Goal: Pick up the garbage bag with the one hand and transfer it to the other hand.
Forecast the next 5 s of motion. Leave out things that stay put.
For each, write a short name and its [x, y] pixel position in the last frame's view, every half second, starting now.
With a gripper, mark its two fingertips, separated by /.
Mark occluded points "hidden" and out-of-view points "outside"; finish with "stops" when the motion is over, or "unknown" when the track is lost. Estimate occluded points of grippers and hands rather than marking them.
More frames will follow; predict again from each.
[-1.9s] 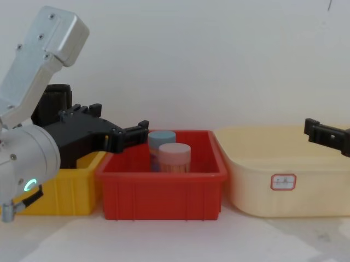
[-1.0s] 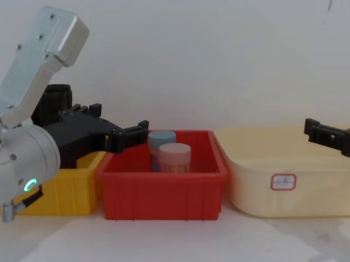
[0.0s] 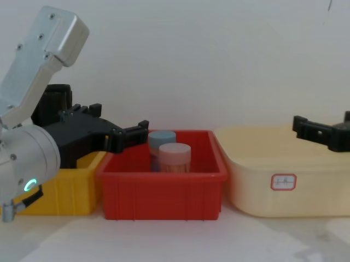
pink-lidded toothpick jar: [175, 171] [175, 171] [175, 171] [175, 171] [175, 171] [175, 171] [175, 171] [175, 171] [175, 171] [177, 170] [180, 152]
right gripper: [295, 125]/[347, 120] [250, 93]/[272, 93] [208, 80]/[219, 79] [180, 90]/[192, 88] [169, 109]/[179, 106] [161, 126]/[172, 122] [158, 141]/[169, 136] [161, 153]/[171, 147] [159, 156]/[169, 150] [160, 156]/[166, 151] [164, 137]/[169, 134]

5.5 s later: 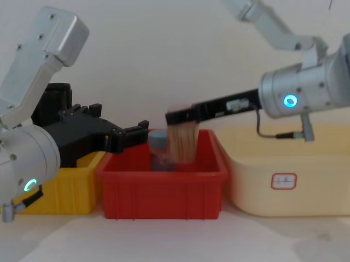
pink-lidded toothpick jar: [183, 135] [217, 73] [275, 55] [282, 122] [285, 164] [283, 166] stops
left gripper: [145, 132]/[97, 112] [145, 132]/[97, 112] [145, 132]/[97, 112] [145, 132]/[97, 112] [145, 132]/[97, 112] [145, 132]/[97, 112] [140, 131]/[92, 112] [109, 138]/[53, 122] [59, 147]/[14, 135] [30, 151]/[0, 143] [41, 150]/[8, 143]
right gripper: [167, 119]/[172, 117] [201, 57]/[205, 57] [259, 40]/[262, 39] [273, 87]/[277, 86] [280, 122]/[285, 121] [278, 131]/[283, 129] [282, 116]/[288, 115] [292, 90]/[298, 91] [299, 73]/[304, 75] [301, 67]/[306, 69] [301, 65]/[307, 67]

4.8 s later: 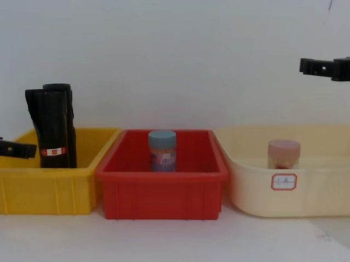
black garbage bag roll with label: [52, 139] [52, 139] [52, 139] [52, 139] [52, 139] [51, 138] [51, 138] [51, 138] [68, 128] [93, 96] [115, 79]
left gripper: [34, 151]/[0, 144] [51, 149]/[21, 141] [67, 154]/[45, 146] [75, 158]/[58, 150] [76, 158]/[62, 152] [72, 157]/[65, 153] [72, 157]/[65, 153] [72, 157]/[66, 153] [88, 145]/[82, 142] [112, 113]/[106, 111] [132, 97]/[126, 96]

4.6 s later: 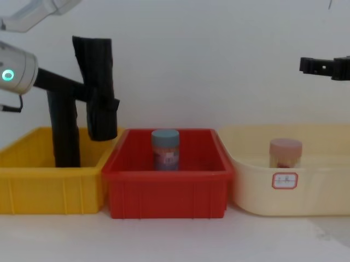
black garbage bag roll with label: [98, 88] [119, 77] [140, 80] [158, 82] [160, 82] stops
left gripper: [117, 105]/[110, 104] [136, 96]/[130, 94] [157, 98]/[151, 96] [174, 100]/[169, 98] [177, 100]/[171, 98] stops
right gripper: [301, 64]/[307, 67] [300, 61]/[305, 63] [268, 38]/[276, 41] [238, 20]/[247, 24] [213, 23]/[223, 25] [193, 29]/[204, 31] [173, 35]/[184, 37] [156, 42]/[168, 43] [145, 47]/[157, 48] [138, 52]/[150, 52] [132, 55]/[143, 55]

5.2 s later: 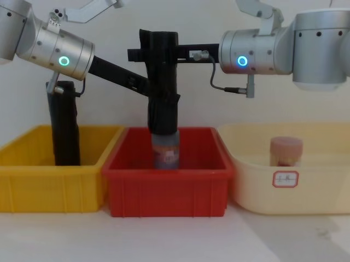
black garbage bag roll with label: [161, 82] [161, 82] [160, 82] [159, 82] [159, 82] [159, 82] [159, 82] [159, 82] [159, 83] [162, 78] [169, 65]
right gripper: [129, 55]/[141, 56] [125, 55]/[136, 55] [127, 54]/[134, 54] [129, 54]/[133, 54] [129, 54]/[133, 54] [129, 54]/[133, 54] [129, 54]/[133, 54] [129, 54]/[133, 54] [129, 54]/[133, 54] [130, 49]/[135, 50] [136, 38]/[141, 39]

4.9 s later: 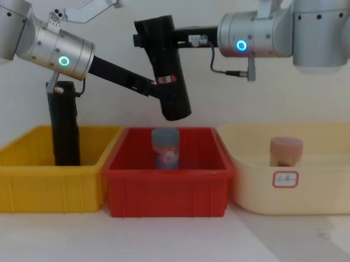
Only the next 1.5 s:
black garbage bag roll with label: [166, 68] [179, 52] [208, 50] [248, 101]
right gripper: [134, 40]/[139, 41] [145, 27]/[150, 28] [174, 27]/[178, 28] [209, 32]/[215, 31]

